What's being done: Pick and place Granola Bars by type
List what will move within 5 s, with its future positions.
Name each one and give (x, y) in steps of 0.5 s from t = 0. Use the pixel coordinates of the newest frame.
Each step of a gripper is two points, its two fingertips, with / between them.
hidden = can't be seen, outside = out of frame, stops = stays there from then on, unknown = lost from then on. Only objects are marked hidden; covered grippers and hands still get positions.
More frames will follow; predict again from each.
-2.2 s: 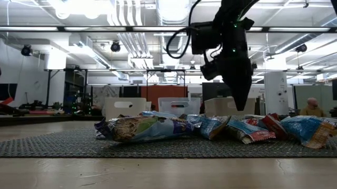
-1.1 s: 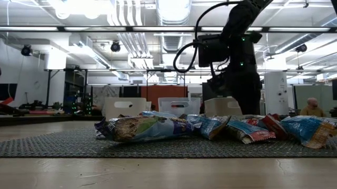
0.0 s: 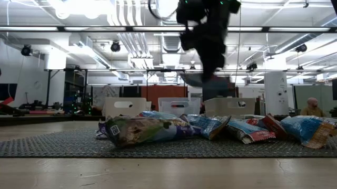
red and light blue granola bar: (207, 82) (179, 63) (154, 51) (146, 66) (140, 76) (139, 79) (138, 81) (137, 83) hidden hidden hidden
robot's right gripper: (202, 81)/(202, 81) (169, 54)/(170, 55) (147, 51)/(148, 51) (140, 73)/(140, 74) (136, 72)/(136, 72) (134, 69)/(135, 70) (137, 81)/(137, 82) (135, 82)/(136, 83) (133, 80)/(137, 84) (128, 61)/(131, 66) (129, 29)/(130, 31)

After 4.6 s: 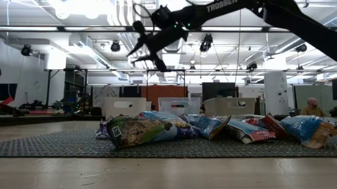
robot's right gripper: (127, 55)/(130, 60) (131, 25)/(131, 27) outside outside outside outside outside outside outside outside outside

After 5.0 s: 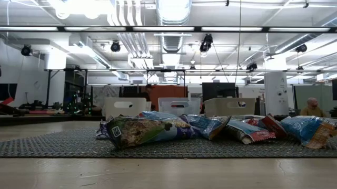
robot's left gripper: outside outside (127, 6)/(127, 6) (129, 3)/(129, 0) (130, 8)/outside (124, 28)/(127, 17) (129, 48)/(135, 39) (126, 79)/(135, 73) (120, 92)/(129, 88) (131, 95)/(140, 92) (133, 111)/(143, 110)
robot's right gripper: outside outside outside outside outside outside outside (231, 2)/(231, 3) stops

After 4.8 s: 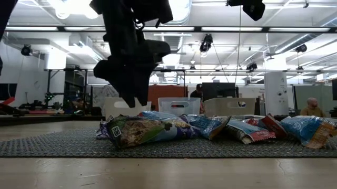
dark silvery granola bar: (135, 121) (135, 121) (135, 122) (136, 122) (138, 110) (150, 60) (159, 34) (164, 41) (166, 43) (171, 55) (175, 76)
robot's left gripper: (132, 107)/(142, 105) (133, 119)/(143, 119) (132, 128)/(142, 129) (133, 129)/(139, 129) (135, 119)/(138, 119) (154, 61)/(157, 59) (166, 34)/(169, 32) (169, 43)/(171, 41) (170, 45)/(172, 43) (173, 55)/(174, 54) (177, 81)/(179, 80)

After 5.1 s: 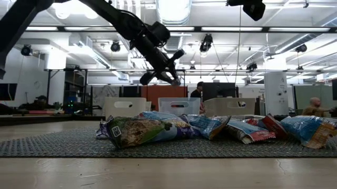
dark silvery granola bar: (176, 82) (174, 90) (175, 97) (176, 103) (177, 109) stops
robot's left gripper: (177, 85)/(179, 83) (176, 92)/(178, 91) (176, 92)/(178, 91) (174, 93)/(179, 90) (177, 90)/(182, 87) (177, 67)/(177, 67) (175, 21)/(175, 21) outside outside outside outside
robot's right gripper: (229, 4)/(229, 4) (229, 4)/(229, 4) (229, 4)/(229, 4) (229, 4)/(229, 4) (229, 4)/(229, 4) (229, 4)/(229, 4) (229, 4)/(229, 4) (229, 4)/(229, 4) (229, 4)/(229, 4) outside outside

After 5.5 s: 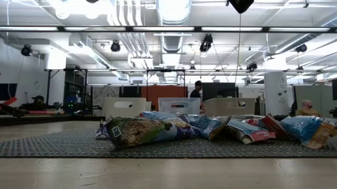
blue and orange granola bar: (309, 130) (309, 130) (309, 130) (309, 130) (309, 130) (309, 130) (309, 130) (313, 130) (316, 129) stops
robot's right gripper: outside outside (261, 30)/(261, 30) (285, 52)/(285, 52) (286, 65)/(286, 65) (283, 83)/(298, 86) (277, 110)/(304, 114) (281, 124)/(308, 126) (287, 129)/(309, 130) (289, 127)/(310, 128) (290, 130)/(323, 132)

